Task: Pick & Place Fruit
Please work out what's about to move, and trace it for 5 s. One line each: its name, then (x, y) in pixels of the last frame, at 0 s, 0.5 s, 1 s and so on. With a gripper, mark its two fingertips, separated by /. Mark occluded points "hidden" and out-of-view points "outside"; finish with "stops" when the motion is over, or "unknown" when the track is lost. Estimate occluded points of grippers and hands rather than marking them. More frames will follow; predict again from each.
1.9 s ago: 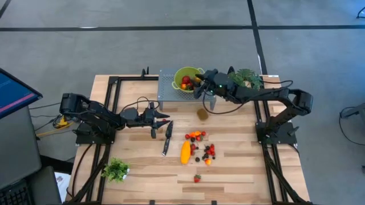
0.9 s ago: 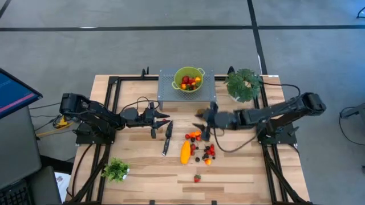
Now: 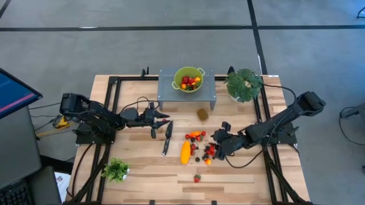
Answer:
leafy strawberry: (199, 138) (199, 138) (199, 138) (199, 138) (199, 139) (197, 126) (195, 103) (192, 80) stops
robot's right gripper: (209, 143)/(210, 137) (207, 141)/(208, 135) (202, 144)/(204, 138) (201, 142)/(202, 139) (202, 141)/(202, 140) (196, 141)/(196, 141) (182, 113)/(182, 113) (190, 84)/(190, 84) (192, 84)/(193, 83) (185, 85)/(189, 78) (187, 121)/(190, 111)

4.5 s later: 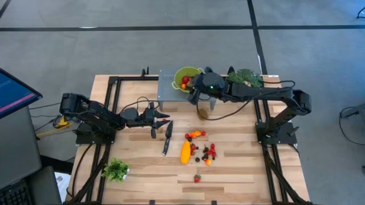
robot's right gripper: (185, 85)/(189, 78) (187, 121)/(190, 111) (201, 144)/(203, 136) (204, 140)/(207, 133) (203, 152)/(205, 145) (204, 153)/(206, 147) (205, 151)/(206, 147) (205, 149)/(206, 148) (204, 148)/(204, 147) (203, 150)/(205, 146) (204, 153)/(206, 147)

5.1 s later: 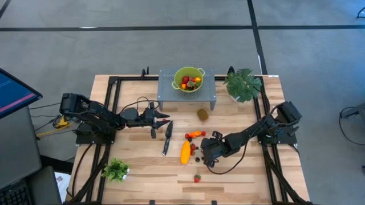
robot's right gripper: (204, 153)/(206, 147) (205, 151)/(206, 149) (198, 150)/(198, 147) (175, 116)/(175, 112) (184, 83)/(186, 80) (189, 76)/(191, 74) (187, 77)/(192, 72) (187, 88)/(192, 80) (197, 124)/(199, 115) (208, 148)/(209, 139) (219, 157)/(219, 149)

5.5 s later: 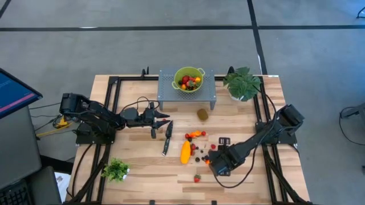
robot's left gripper: (170, 117)/(170, 121) (170, 117)/(170, 121) (170, 117)/(170, 121) (170, 117)/(170, 121) (170, 117)/(170, 121) (170, 117)/(170, 121) (170, 117)/(170, 121) (170, 112)/(170, 115) (165, 107)/(164, 110) (153, 100)/(152, 104) (145, 97)/(144, 101)
robot's right gripper: (219, 160)/(219, 153) (222, 161)/(222, 156) (222, 161)/(222, 160) (220, 159)/(220, 159) (211, 148)/(211, 148) (192, 119)/(192, 119) (182, 84)/(182, 84) (186, 77)/(186, 77) (186, 78)/(186, 76) (186, 81)/(189, 73) (198, 106)/(199, 100)

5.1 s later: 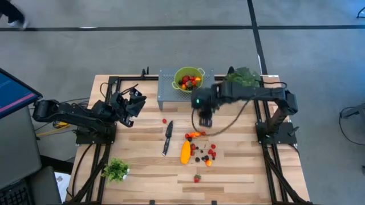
robot's right gripper: (201, 115)/(202, 110) (202, 145)/(202, 142) (214, 153)/(214, 149) (216, 145)/(217, 141) (216, 144)/(217, 141) (215, 146)/(217, 140) (213, 150)/(216, 142) (212, 149)/(214, 143) (211, 149)/(213, 144) (213, 149)/(213, 146) (196, 140)/(196, 137)

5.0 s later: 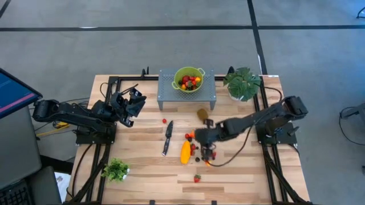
red berry: hidden (181, 99) hidden hidden hidden (194, 79) stops
robot's right gripper: (198, 141)/(198, 138) (179, 101)/(180, 97) (191, 78)/(193, 76) (192, 80)/(195, 76) (192, 97)/(196, 88) (204, 138)/(205, 130) (210, 144)/(211, 137) (219, 152)/(220, 145) (221, 157)/(223, 152) (212, 157)/(214, 151) (212, 156)/(214, 150)

